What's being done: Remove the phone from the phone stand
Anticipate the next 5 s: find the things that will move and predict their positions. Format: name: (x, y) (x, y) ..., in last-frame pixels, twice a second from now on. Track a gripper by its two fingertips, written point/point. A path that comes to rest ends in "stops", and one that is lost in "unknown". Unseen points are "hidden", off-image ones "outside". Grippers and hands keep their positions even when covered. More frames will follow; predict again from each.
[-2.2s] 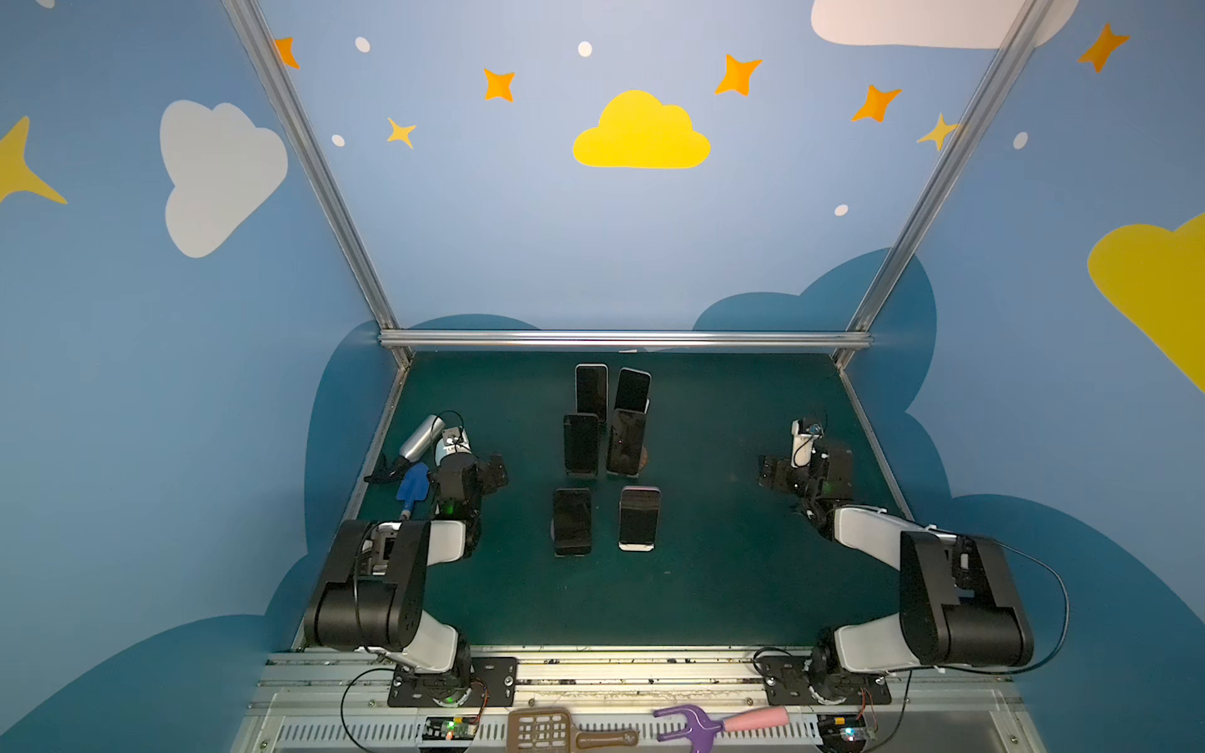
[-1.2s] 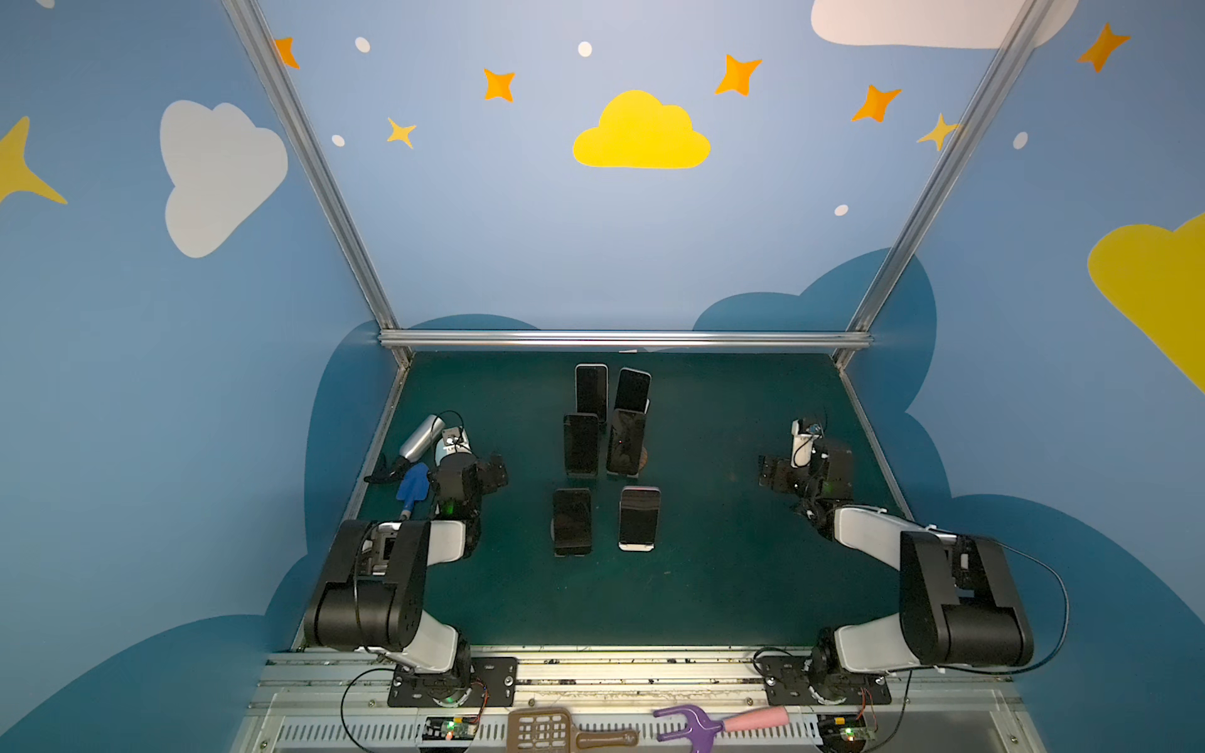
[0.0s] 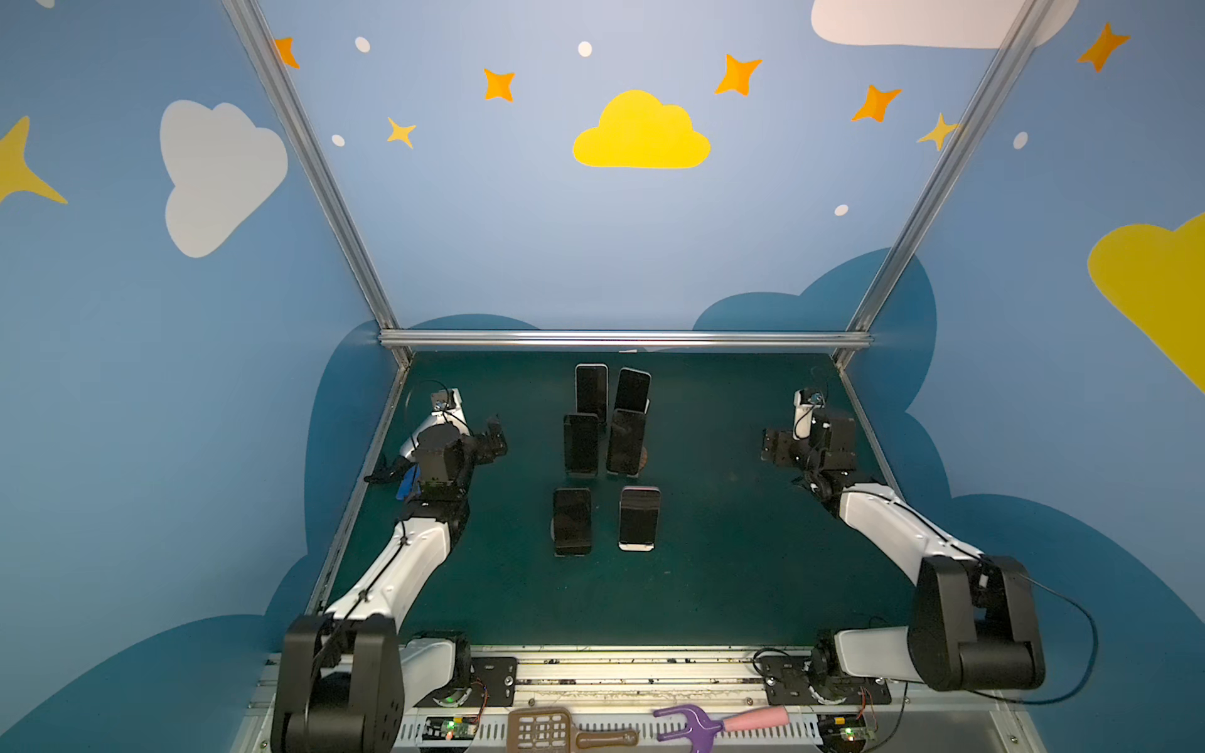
left gripper: (499, 422)/(506, 446) (493, 435)/(508, 457) (488, 448)/(510, 467) (497, 480)/(520, 495) stops
right gripper: (761, 456)/(764, 429) (761, 465)/(766, 439) (761, 474)/(768, 448) (695, 528)/(697, 497) (630, 537)/(643, 511) (620, 524)/(647, 509) (616, 518)/(655, 510) (614, 512)/(661, 510) stops

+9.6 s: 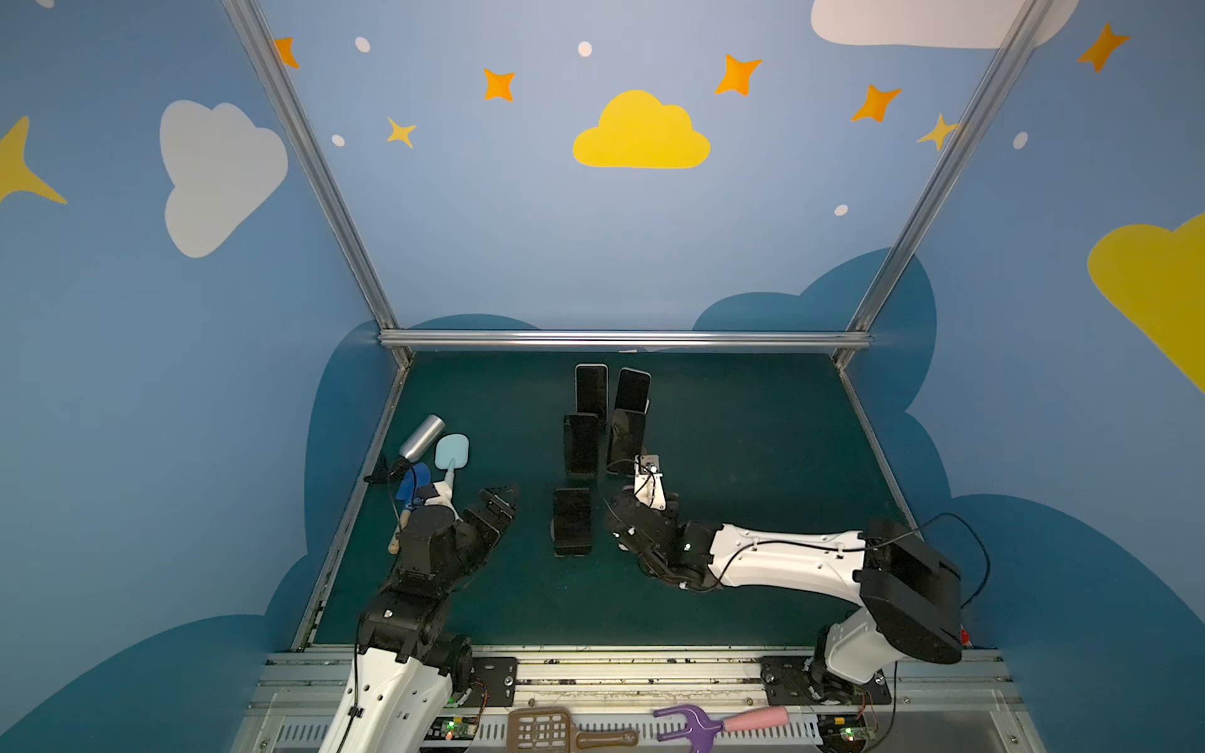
black smartphone: (640, 514) hidden hidden hidden hidden hidden hidden hidden (723, 466) (730, 450) (733, 452)
left gripper: (497, 484)/(520, 501) (500, 482)/(522, 498) (503, 480)/(525, 495) (510, 474)/(532, 487) (514, 469)/(537, 481) (519, 464)/(542, 475) (535, 458)/(558, 469) (552, 453)/(574, 464) (565, 448)/(587, 460) stops
right gripper: (618, 508)/(661, 508) (622, 506)/(665, 506) (627, 505)/(668, 505) (633, 504)/(675, 504) (641, 502)/(682, 502) (655, 496)/(694, 496) (672, 484)/(711, 484) (689, 471)/(727, 471) (704, 456)/(741, 456) (711, 431)/(749, 431) (714, 426)/(752, 426)

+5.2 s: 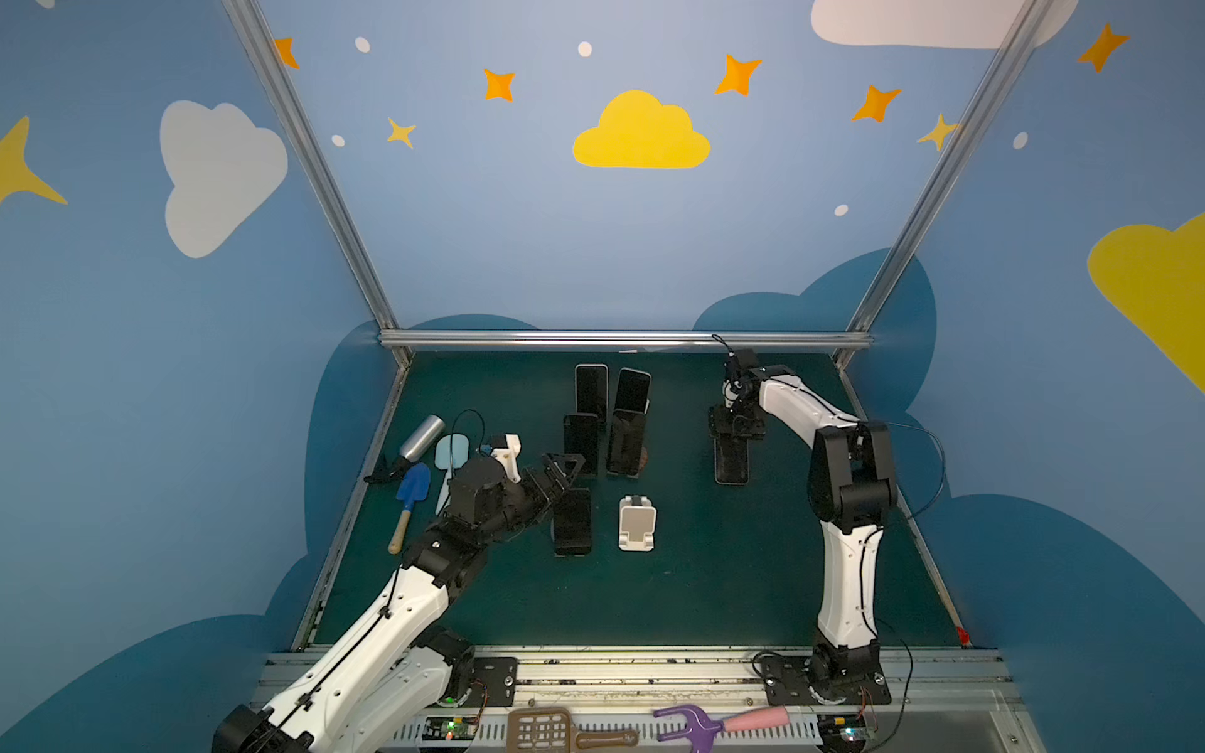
left gripper: (563, 452)/(584, 463) (560, 453)/(583, 464) (557, 457)/(578, 468) (553, 461)/(576, 473) (552, 463)/(574, 474) (552, 463)/(574, 474) (552, 463)/(574, 474) (548, 466)/(571, 478) (544, 469)/(567, 482) (541, 470)/(563, 484) (533, 477)/(556, 492)
right gripper: (710, 427)/(749, 427) (712, 427)/(753, 427) (707, 427)/(750, 427) (702, 428)/(747, 426) (701, 432)/(746, 428) (702, 435)/(749, 433) (701, 436)/(748, 436) (699, 437)/(749, 437) (701, 432)/(752, 435) (704, 424)/(758, 431) (682, 454)/(730, 459)

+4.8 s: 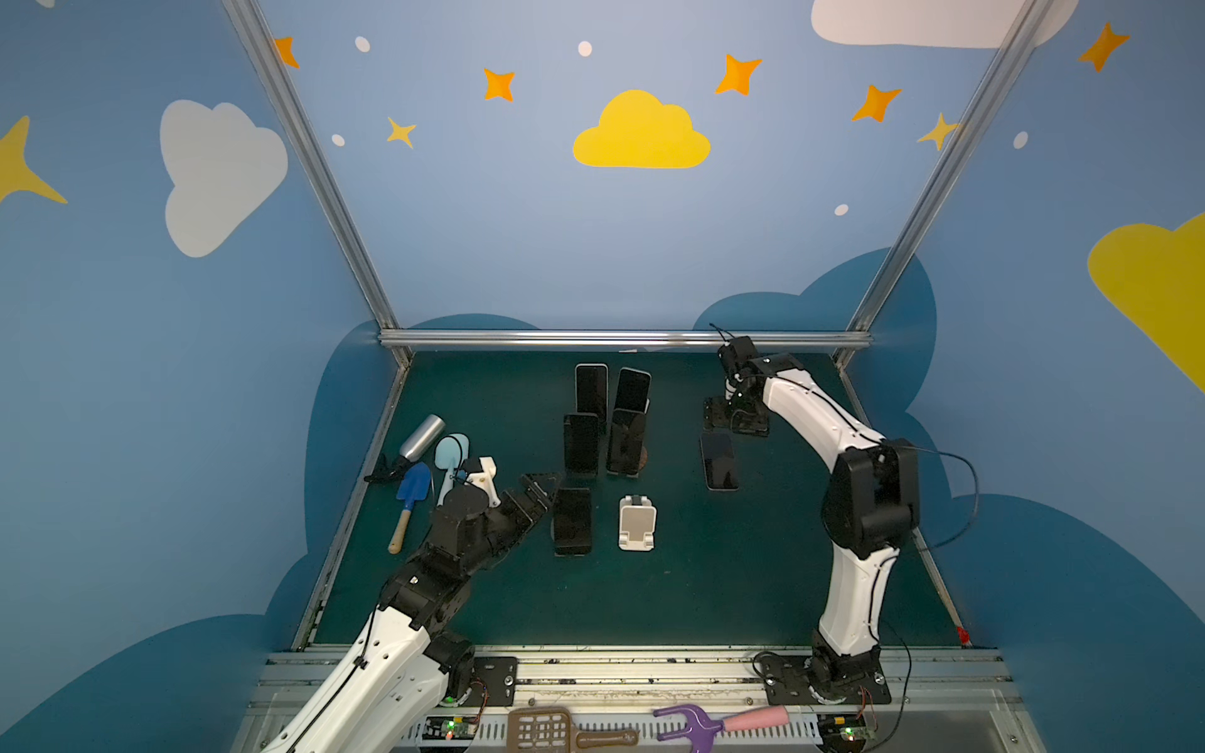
white phone stand: (636, 523) (636, 523) (636, 523) (636, 523) (636, 523) (646, 513) (678, 479) (705, 418) (713, 396) stops
left gripper: (539, 471)/(561, 486) (525, 485)/(548, 502) (520, 492)/(543, 509) (519, 493)/(541, 510) (518, 493)/(540, 510) (518, 493)/(540, 510) (518, 493)/(541, 510) (522, 492)/(545, 507) (526, 489)/(548, 504) stops
right gripper: (706, 420)/(761, 429) (645, 505)/(685, 504) (617, 528)/(661, 525) (613, 527)/(658, 525) (617, 524)/(656, 524) (628, 513)/(665, 513) (659, 479)/(696, 479) (689, 416)/(722, 416) (697, 393)/(729, 393) (691, 395)/(725, 395) (701, 384)/(732, 387)

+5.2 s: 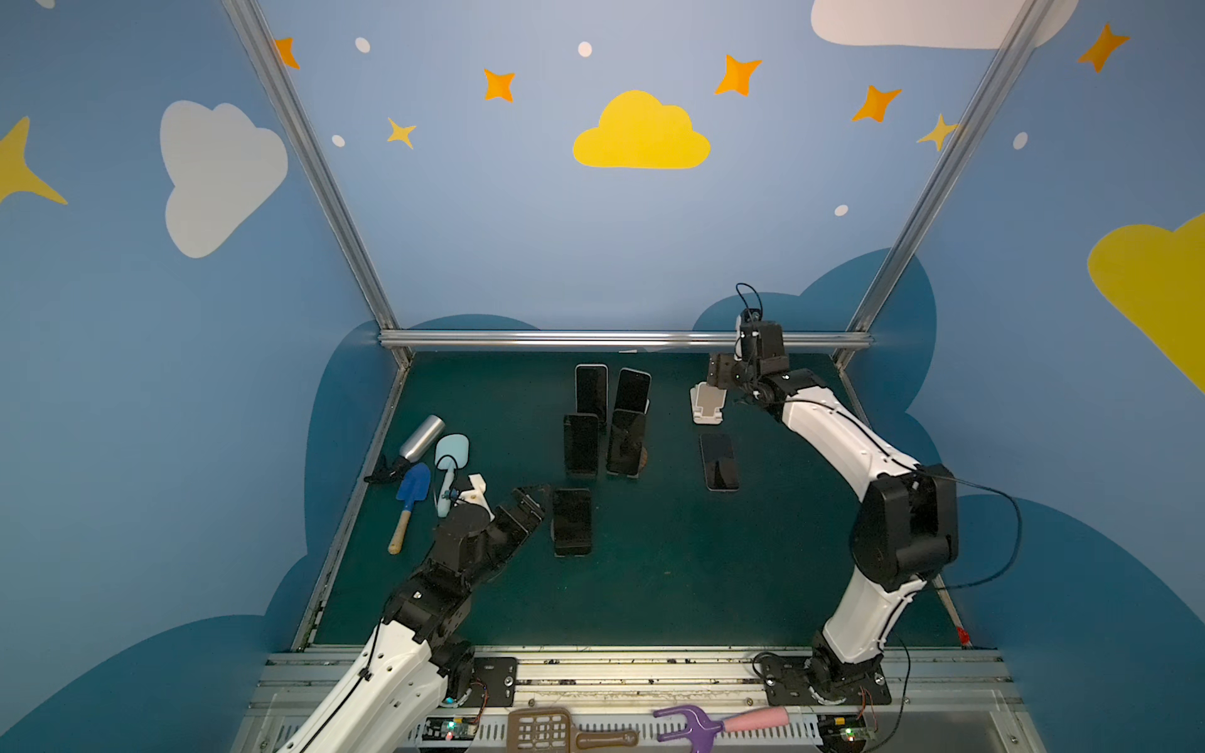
left gripper: (527, 486)/(550, 501) (522, 491)/(544, 508) (510, 505)/(533, 521) (501, 515)/(525, 532) stops
right gripper: (708, 376)/(738, 382) (682, 461)/(700, 441) (685, 495)/(695, 467) (652, 526)/(665, 500) (599, 539)/(616, 511) (553, 532)/(586, 514) (543, 526)/(588, 515) (539, 522)/(591, 516) (531, 524)/(588, 516) (523, 525)/(583, 516) (520, 525)/(580, 516)

